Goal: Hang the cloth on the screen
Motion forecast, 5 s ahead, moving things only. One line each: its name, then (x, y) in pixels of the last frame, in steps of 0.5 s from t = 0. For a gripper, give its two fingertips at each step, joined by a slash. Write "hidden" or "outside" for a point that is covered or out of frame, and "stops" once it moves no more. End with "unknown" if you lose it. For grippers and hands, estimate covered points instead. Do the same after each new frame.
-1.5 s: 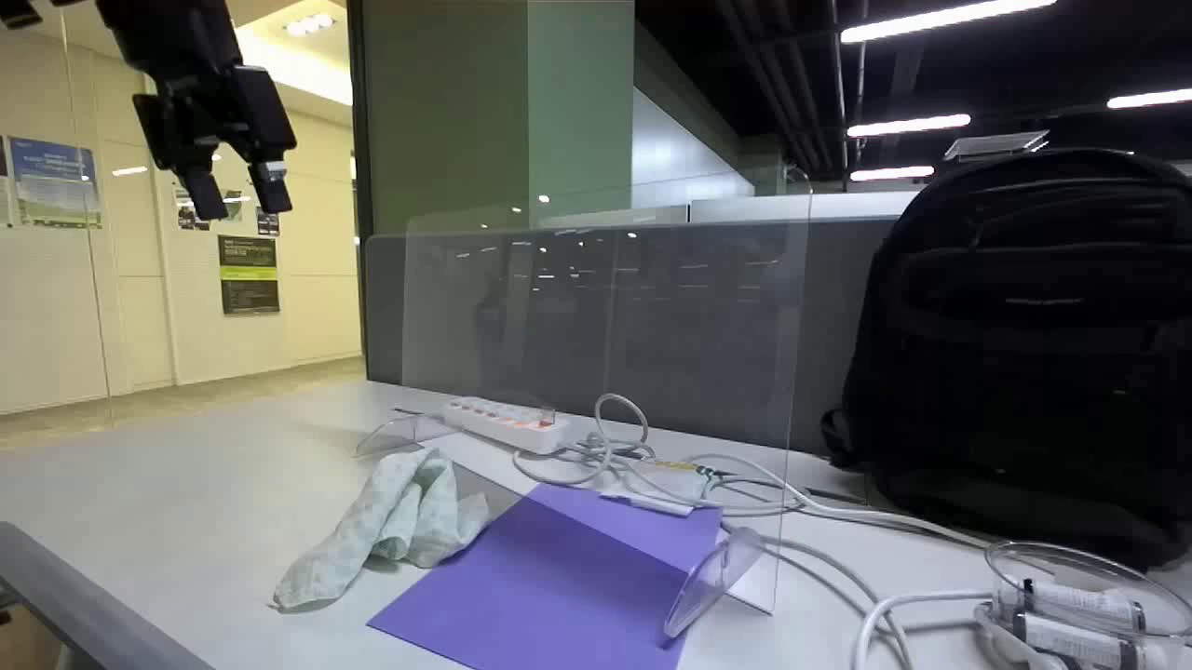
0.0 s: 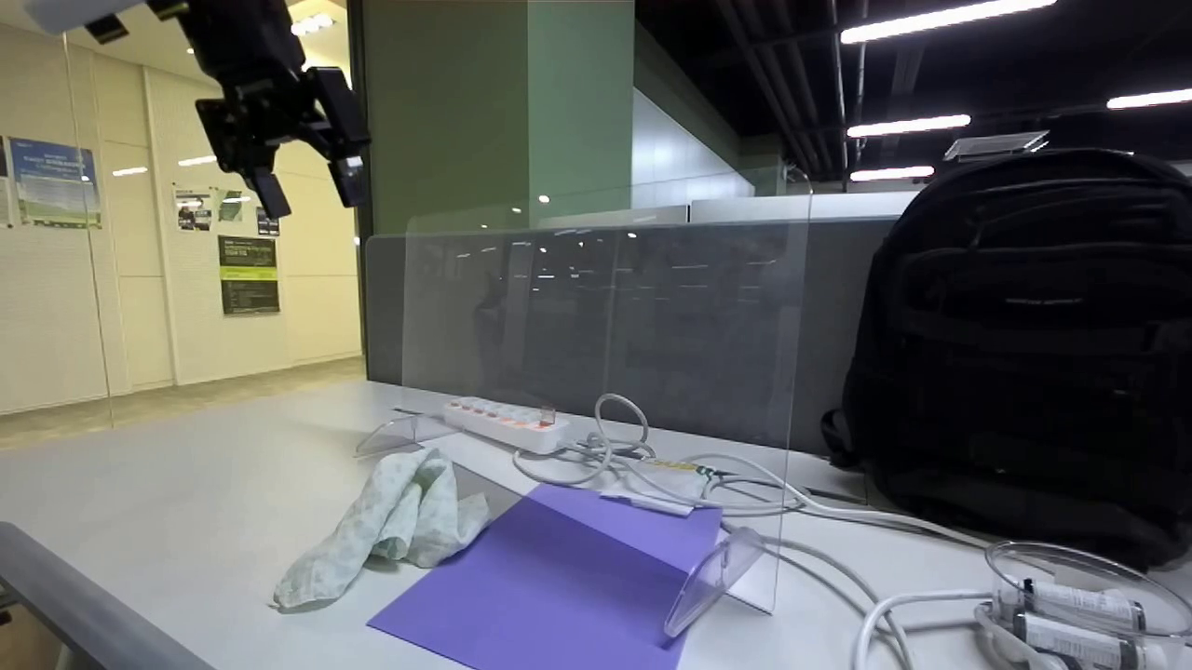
pale green patterned cloth: (387, 521) (387, 521) (387, 521) (387, 521) (387, 521) (387, 521) (387, 521) (386, 521) (382, 510) (360, 443) (360, 381)
gripper: (355, 204)/(284, 215) (387, 296)/(313, 290) (387, 351)/(315, 343) (386, 381)/(313, 373) (377, 435)/(303, 428) (388, 480)/(313, 473) (403, 504)/(348, 502) (370, 503)/(354, 502) (343, 477)/(342, 477) (335, 332)/(334, 332) (339, 274)/(338, 274)

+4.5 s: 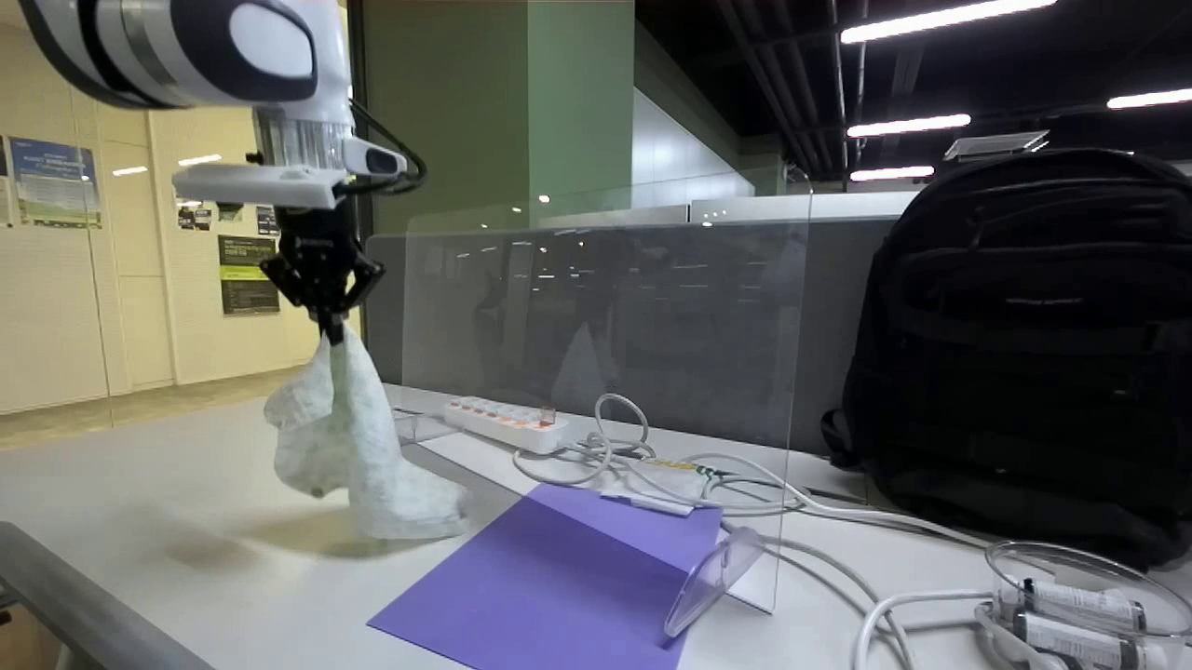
pale green patterned cloth: (360, 447) (360, 386) (370, 367) (441, 285) (464, 201) (513, 162) (542, 174) (554, 208) (557, 235) stops
gripper: (334, 343)/(333, 343) (340, 272)/(338, 272) (367, 261)/(366, 261) (420, 183)/(419, 184) (456, 101)/(456, 101) (520, 53)/(519, 53) (562, 75)/(562, 75) (573, 124)/(572, 124) (595, 149)/(595, 149) (619, 165)/(619, 165) (608, 188)/(608, 188)

